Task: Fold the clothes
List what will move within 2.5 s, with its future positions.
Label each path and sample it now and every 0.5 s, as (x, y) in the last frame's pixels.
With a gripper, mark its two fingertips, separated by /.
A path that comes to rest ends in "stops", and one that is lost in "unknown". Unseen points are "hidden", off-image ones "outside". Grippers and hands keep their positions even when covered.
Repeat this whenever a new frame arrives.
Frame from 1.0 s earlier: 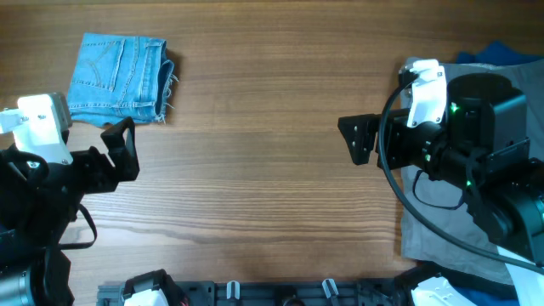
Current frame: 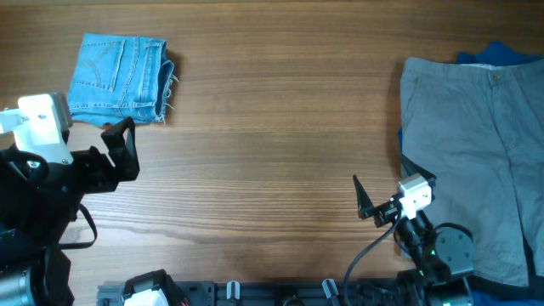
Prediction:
robot's left gripper: (69, 127)/(130, 121) (69, 127)/(130, 121) (69, 127)/(130, 121) (78, 113)/(140, 113) (117, 150)/(170, 155) (139, 161)/(184, 164)

